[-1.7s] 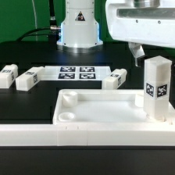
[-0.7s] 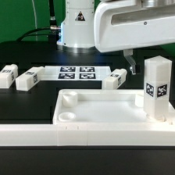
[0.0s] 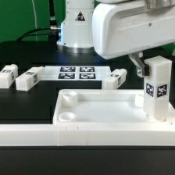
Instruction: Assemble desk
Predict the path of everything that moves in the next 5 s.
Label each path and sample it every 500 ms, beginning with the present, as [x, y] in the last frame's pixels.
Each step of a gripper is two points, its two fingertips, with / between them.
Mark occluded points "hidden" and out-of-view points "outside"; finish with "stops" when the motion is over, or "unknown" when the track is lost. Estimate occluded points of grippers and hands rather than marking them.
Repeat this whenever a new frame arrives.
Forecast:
gripper: [150, 74]/[168, 68] [150, 74]/[166, 70] [147, 72]/[165, 72] [148, 71]/[164, 73] [147, 70]/[167, 74] [143, 71]/outside [143, 75]/outside [146, 77]/outside [152, 75]/[166, 71] [150, 75]/[167, 72] [149, 73]/[167, 74]

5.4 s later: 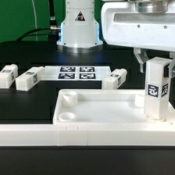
gripper: [151, 72]/[166, 75] [144, 71]/outside [140, 74]/outside [147, 76]/outside [154, 77]/[171, 72] [156, 76]/[170, 73] [150, 75]/[168, 75] [150, 74]/[167, 76] [143, 73]/outside [142, 76]/outside [144, 78]/outside

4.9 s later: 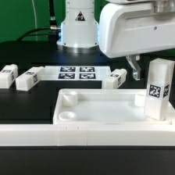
gripper: [143, 78]/outside [150, 79]/[170, 70] [154, 77]/[165, 72] [151, 76]/[167, 73] [149, 75]/[167, 75] [150, 74]/[167, 76] [140, 73]/outside [141, 76]/outside [148, 81]/[173, 72] [154, 80]/[166, 74] [155, 79]/[167, 76]

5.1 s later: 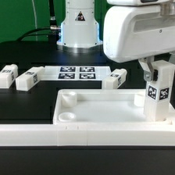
white desk leg: [159, 91] [158, 91] [157, 91] [158, 92] [158, 92] [158, 92] [158, 92] [158, 92] [159, 91] [157, 91] [153, 92]
gripper: [154, 79]/[167, 76] [151, 78]/[168, 77] [151, 77]/[167, 79] [147, 75]/[173, 80] [143, 76]/outside [144, 79]/outside [147, 82]/[173, 73] [151, 82]/[170, 74] [154, 79]/[167, 76] [151, 78]/[168, 77] [147, 78]/[165, 78]

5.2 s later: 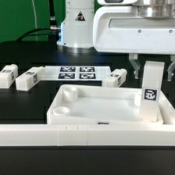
white desk leg: [151, 92] [148, 91] [147, 90] stops
white desk top: [106, 107] [104, 107] [102, 107] stops
gripper: [145, 78]/[162, 79] [133, 77]/[167, 81] [122, 56]/[159, 58] [123, 59]/[160, 61] [102, 50]/[135, 50] [97, 52]/[128, 53] [92, 59]/[120, 60] [91, 61]/[118, 63] [90, 62]/[116, 64] [91, 65]/[116, 68] [98, 73]/[124, 76]

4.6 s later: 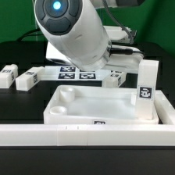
white desk leg: [115, 79] [115, 79] [115, 79] [115, 79] hidden hidden [113, 73] [107, 64] [100, 58] [91, 60] [81, 61]
gripper: [91, 67]/[116, 70] [100, 74]/[125, 76] [98, 76]/[123, 78] [99, 76]/[124, 79] [100, 80]/[125, 82] [107, 81]/[118, 82] [105, 73]/[116, 73] [101, 57]/[113, 57] [93, 55]/[106, 53] [85, 56]/[100, 54] [74, 56]/[90, 54]

